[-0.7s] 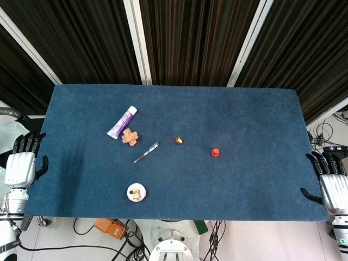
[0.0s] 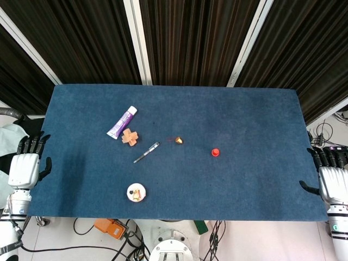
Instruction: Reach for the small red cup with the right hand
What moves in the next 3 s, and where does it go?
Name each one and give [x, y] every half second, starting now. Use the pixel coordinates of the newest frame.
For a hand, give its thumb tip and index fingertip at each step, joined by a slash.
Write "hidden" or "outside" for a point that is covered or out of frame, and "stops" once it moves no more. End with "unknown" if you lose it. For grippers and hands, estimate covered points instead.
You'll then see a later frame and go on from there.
small red cup: [215, 152] [215, 152] [215, 152] [215, 152] [214, 150] [206, 143] [197, 137]
right robot hand: [300, 182]/[307, 148] [250, 166]/[246, 142] [228, 160]/[223, 140] [219, 158]/[216, 144] [213, 155]/[212, 145] [205, 147]/[204, 139] [196, 142]/[194, 133]

